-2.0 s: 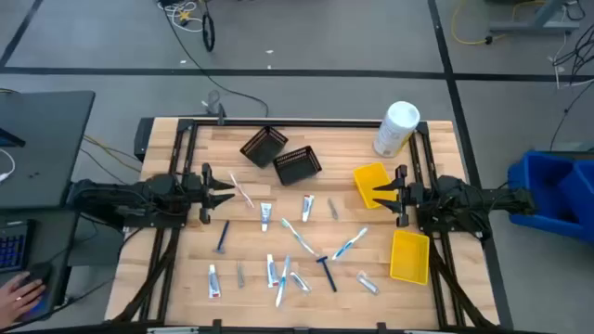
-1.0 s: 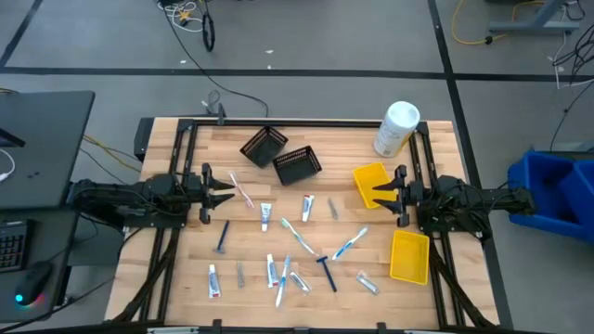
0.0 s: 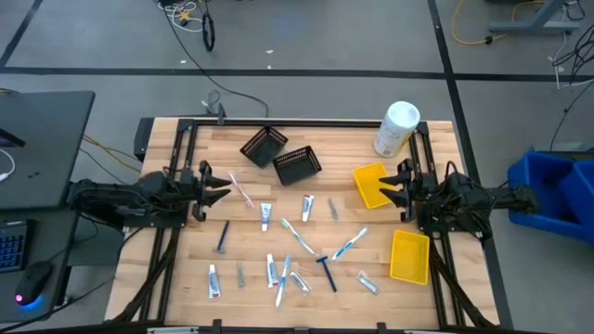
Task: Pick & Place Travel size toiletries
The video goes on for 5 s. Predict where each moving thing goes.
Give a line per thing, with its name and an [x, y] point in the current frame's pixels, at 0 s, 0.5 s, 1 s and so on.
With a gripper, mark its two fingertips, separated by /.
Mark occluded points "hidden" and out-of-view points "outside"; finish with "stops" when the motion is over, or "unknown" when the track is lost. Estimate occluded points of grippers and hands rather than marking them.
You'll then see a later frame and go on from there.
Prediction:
robot's left gripper: [231, 182]/[231, 189] [238, 181]/[238, 192] [249, 186]/[251, 198] [258, 196]/[259, 207] [262, 211]/[264, 221] [239, 218]/[244, 227] [222, 226]/[229, 233] [218, 231]/[224, 238] [220, 231]/[222, 232] [240, 216]/[242, 217] [270, 164]/[272, 165]
robot's right gripper: [379, 190]/[378, 180] [358, 195]/[357, 185] [330, 211]/[329, 196] stops

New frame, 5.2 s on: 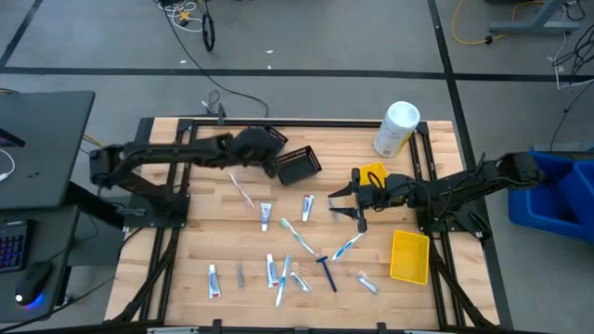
robot's left gripper: [275, 151]/[277, 152] [266, 138]/[267, 140] [265, 141]/[268, 144] [264, 143]/[269, 147] [261, 173]/[265, 178] [259, 211]/[263, 216] [260, 223]/[264, 227] [260, 222]/[265, 226] [262, 213]/[268, 216] stops
robot's right gripper: [329, 209]/[328, 197] [328, 205]/[328, 189] [328, 206]/[328, 190] [328, 207]/[328, 190] [328, 207]/[328, 190] [329, 212]/[328, 195] [325, 218]/[323, 199] [311, 224]/[309, 205] stops

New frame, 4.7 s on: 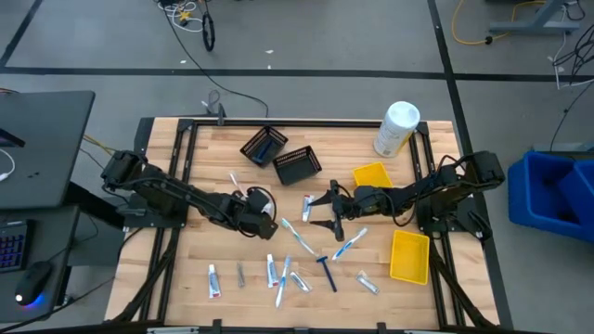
small white toothpaste tube: [265, 215] [265, 215] [265, 215] [266, 215] [269, 214] [270, 215] [269, 215] [271, 214] [284, 199] [304, 173] [295, 163]
robot's left gripper: [263, 209]/[268, 214] [261, 207]/[270, 214] [261, 210]/[270, 216] [265, 215]/[274, 221] [261, 216]/[270, 222] [260, 217]/[269, 224] [260, 219]/[267, 228] [261, 221]/[265, 227] [269, 213]/[272, 217] [291, 178]/[293, 182] [286, 163]/[288, 166]

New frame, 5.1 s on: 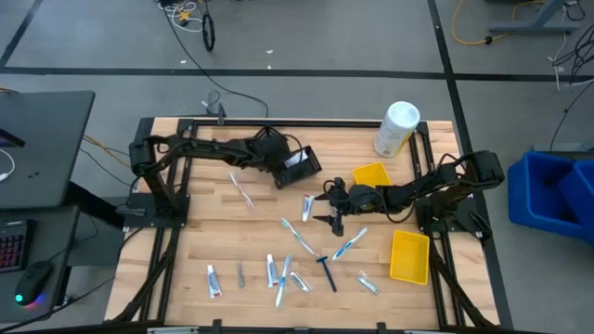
robot's left gripper: [284, 165]/[286, 168] [285, 167]/[287, 170] [284, 167]/[286, 171] [288, 169]/[290, 173] [286, 167]/[289, 174] [283, 166]/[286, 174] [279, 173]/[281, 182] [261, 188]/[263, 198] [261, 199]/[262, 208] [261, 206]/[262, 215] [258, 205]/[260, 213]
robot's right gripper: [313, 217]/[315, 200] [313, 217]/[315, 200] [313, 217]/[315, 200] [313, 217]/[315, 200] [313, 217]/[315, 200] [313, 217]/[315, 200] [312, 217]/[314, 199] [312, 217]/[314, 200] [313, 225]/[314, 207] [313, 227]/[314, 210] [317, 230]/[319, 213]

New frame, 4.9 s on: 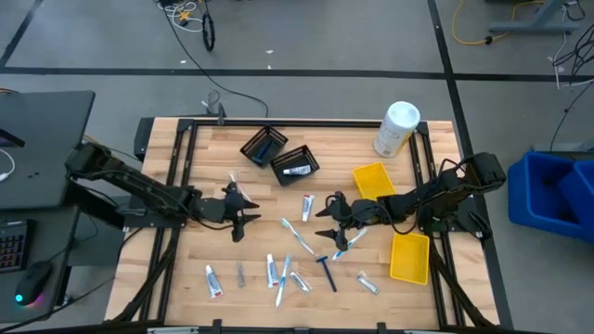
robot's left gripper: [259, 207]/[261, 216] [245, 210]/[248, 217] stops
robot's right gripper: [316, 233]/[316, 216] [322, 232]/[327, 217] [330, 224]/[338, 211] [330, 215]/[337, 204] [330, 212]/[338, 202] [330, 211]/[336, 203] [333, 208]/[335, 206] [331, 202]/[333, 200] [373, 185]/[375, 184] [369, 190]/[372, 188] [366, 188]/[374, 183]

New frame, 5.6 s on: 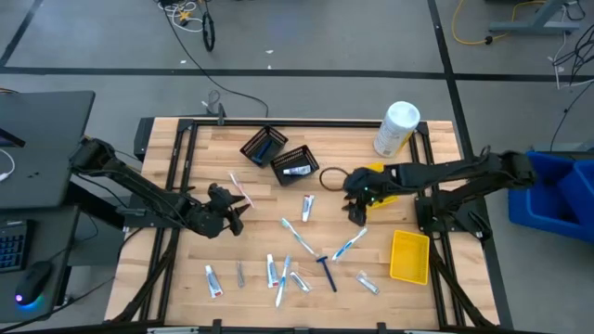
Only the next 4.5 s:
blue and white toothbrush: [350, 244] [350, 244] [350, 244] [350, 244] [350, 242] [351, 241] hidden [346, 230] [359, 240] [377, 247]
robot's left gripper: [245, 198]/[250, 205] [255, 201]/[257, 210] [253, 192]/[257, 201] [258, 192]/[261, 200] [258, 192]/[261, 200] [258, 192]/[261, 200] [258, 193]/[261, 202] [258, 194]/[260, 203] stops
robot's right gripper: [342, 210]/[345, 200] [334, 231]/[332, 218] [336, 252]/[331, 237] [344, 264]/[338, 249] [345, 261]/[339, 248] [341, 254]/[339, 248] [326, 230]/[327, 227] [329, 219]/[329, 219] [343, 229]/[343, 229] [386, 228]/[386, 228]

